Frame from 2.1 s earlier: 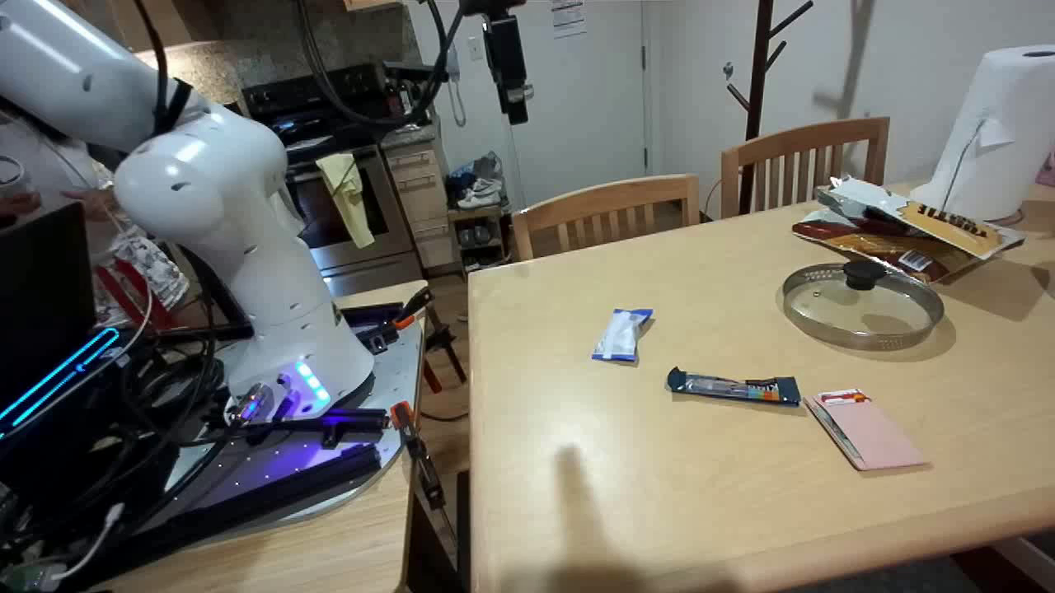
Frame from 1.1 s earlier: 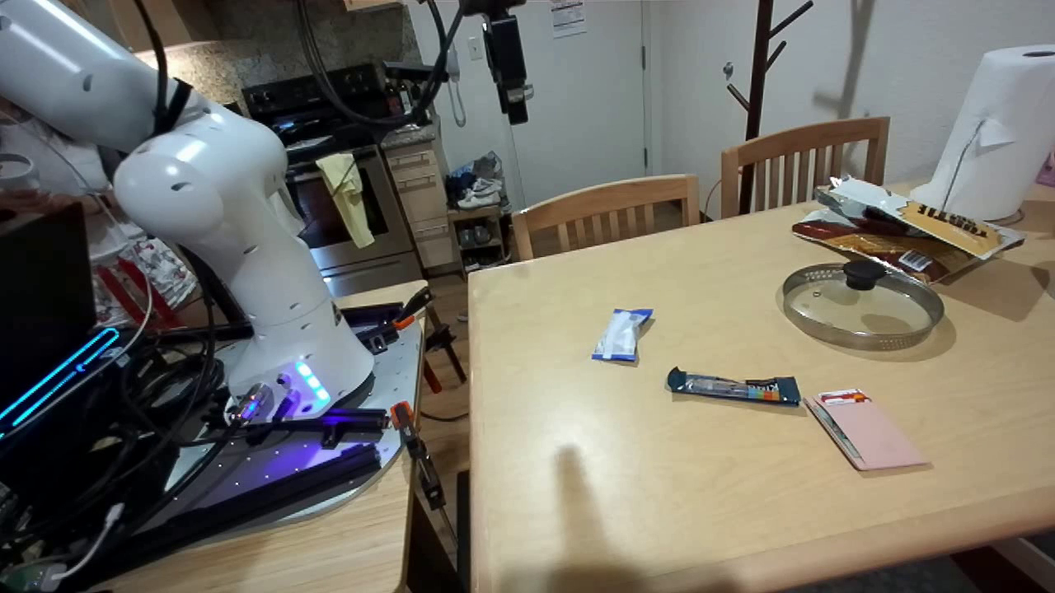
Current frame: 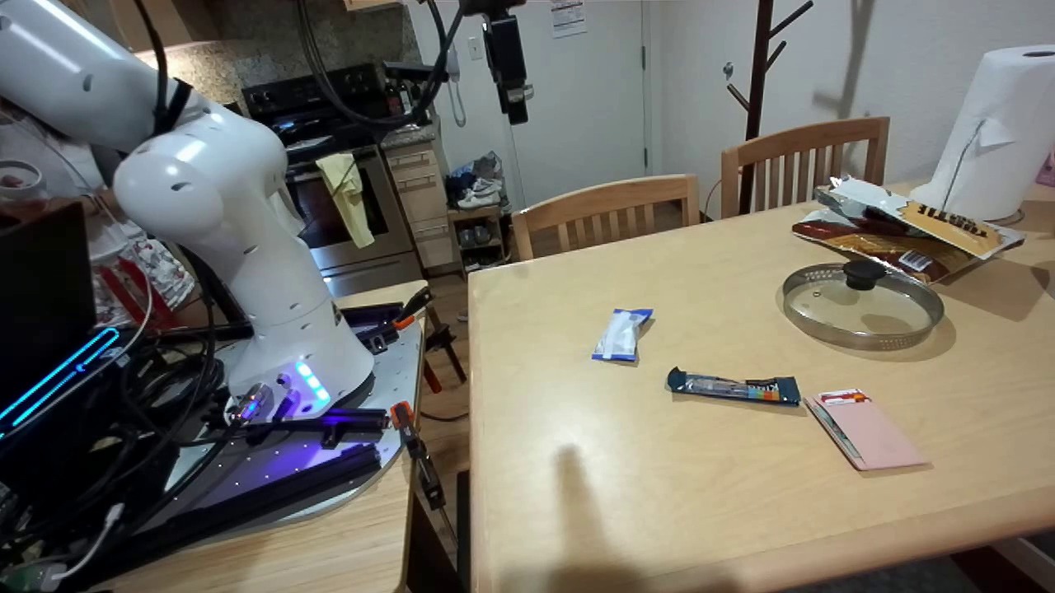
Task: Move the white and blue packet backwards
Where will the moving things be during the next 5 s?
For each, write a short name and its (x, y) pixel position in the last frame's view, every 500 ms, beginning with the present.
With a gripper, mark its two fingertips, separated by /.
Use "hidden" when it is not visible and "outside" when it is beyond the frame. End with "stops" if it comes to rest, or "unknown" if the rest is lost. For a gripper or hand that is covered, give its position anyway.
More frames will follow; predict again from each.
gripper: (518, 122)/(511, 113) (518, 122)/(511, 113) (519, 129)/(512, 119) (530, 144)/(519, 132) (561, 163)/(543, 149) (591, 200)/(569, 184) (614, 224)/(590, 206) (621, 256)/(597, 235) (616, 272)/(589, 249) (611, 280)/(584, 258) (613, 280)/(585, 260)

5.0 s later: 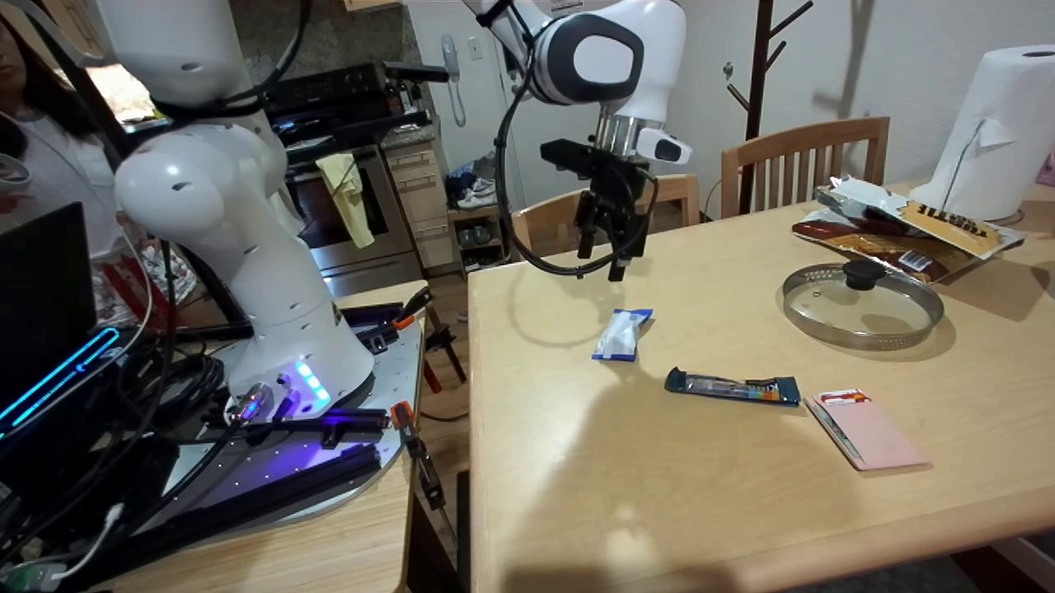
gripper: (613, 280)/(585, 260) (649, 274)/(616, 259) (653, 302)/(622, 286) (661, 314)/(636, 298) (668, 311)/(641, 297) (691, 299)/(650, 296) (711, 289)/(664, 296) (713, 285)/(666, 294) (687, 288)/(640, 291) (669, 310)/(621, 306) (657, 319)/(610, 311)

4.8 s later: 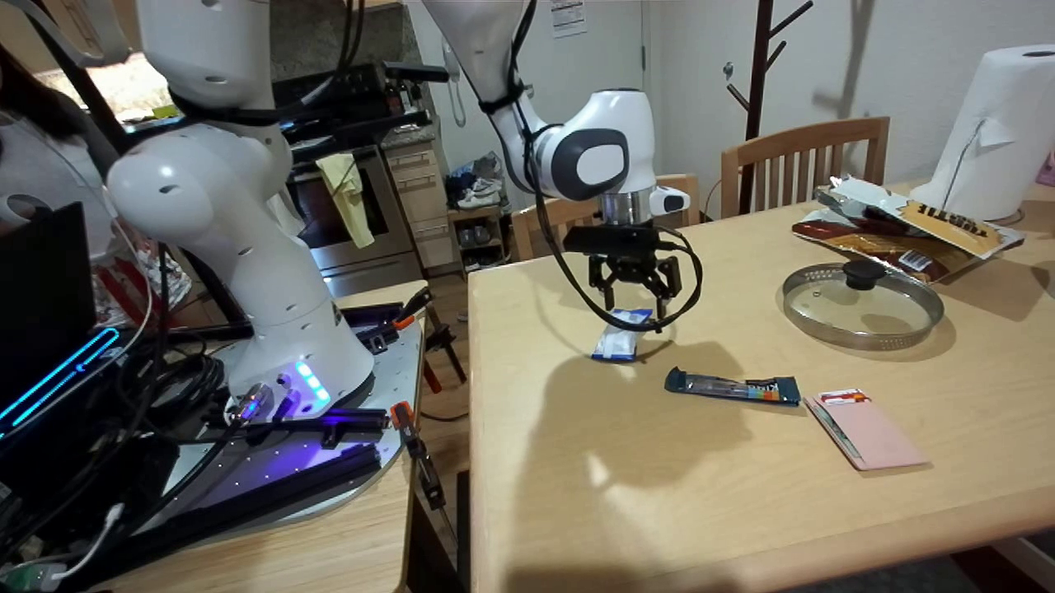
white and blue packet: (623, 334) (623, 334) (623, 334) (623, 334) (620, 333) (618, 331) (619, 325) (627, 321) (640, 306) (657, 284) (664, 270)
gripper: (659, 317)/(612, 309) (667, 324)/(618, 315) (673, 332)/(624, 321) (659, 335)/(612, 323) (643, 335)/(608, 325) (630, 330)/(616, 326) (627, 327)/(625, 326) (636, 321)/(633, 321) (652, 304)/(650, 303) (669, 281)/(667, 281) (672, 268)/(671, 267)

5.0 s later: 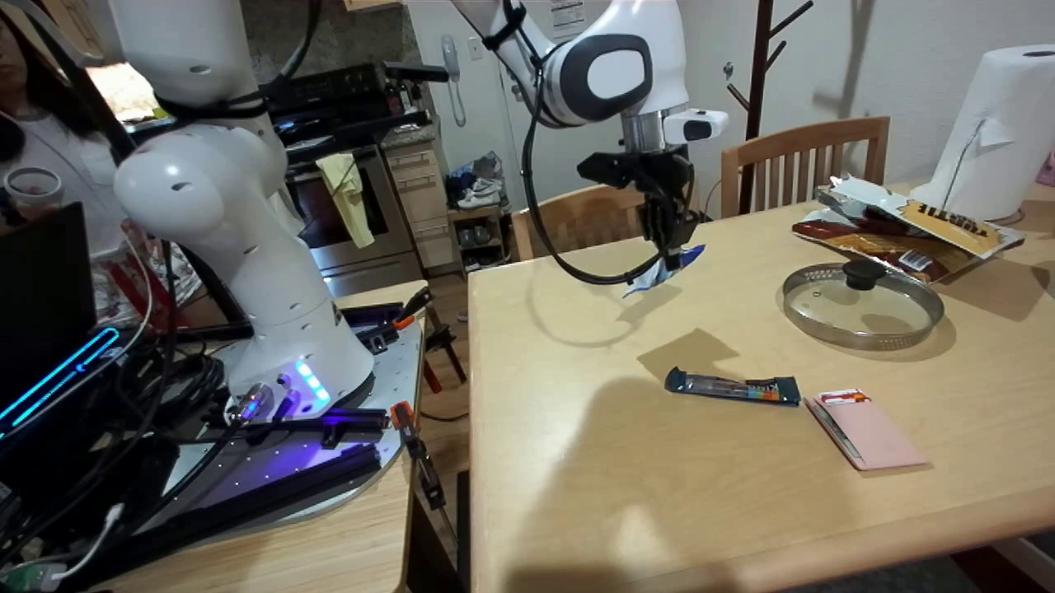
white and blue packet: (664, 270) (679, 262) (691, 261) (698, 271) (699, 283) (696, 301) (698, 311) (705, 320) (714, 330) (722, 338) (725, 339)
gripper: (672, 268)/(671, 267) (682, 262)/(681, 261) (694, 263)/(695, 261) (703, 271)/(704, 269) (704, 283)/(705, 282) (698, 303)/(699, 301) (696, 313)/(697, 312) (719, 316)/(719, 314) (729, 320)/(730, 318) (725, 349)/(725, 347) (726, 361)/(730, 347)

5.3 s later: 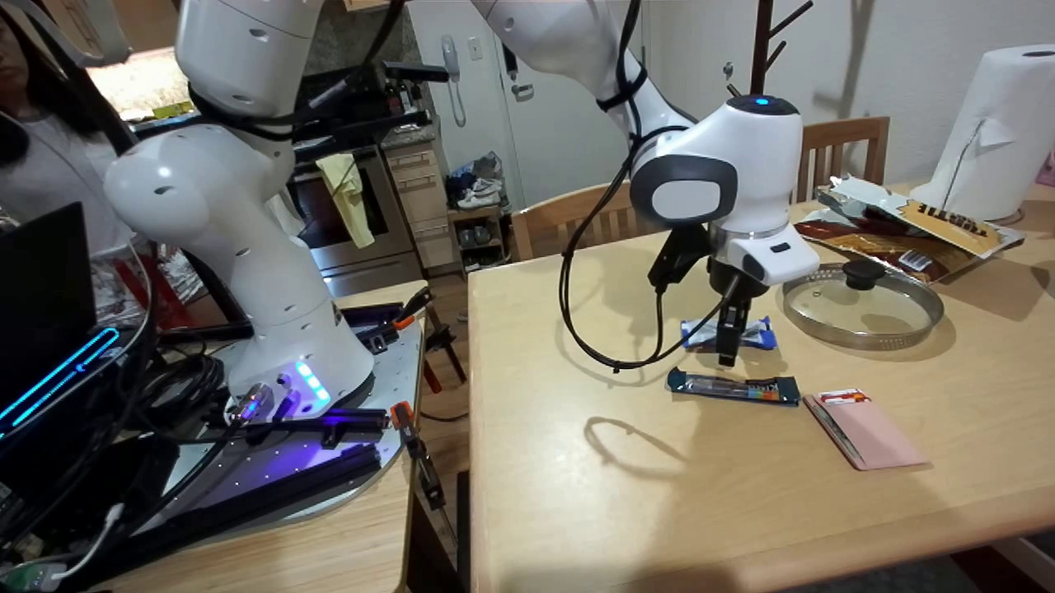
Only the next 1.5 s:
gripper: (726, 363)/(733, 337) (734, 338)/(744, 300) (725, 301)/(731, 265) (696, 268)/(691, 240)

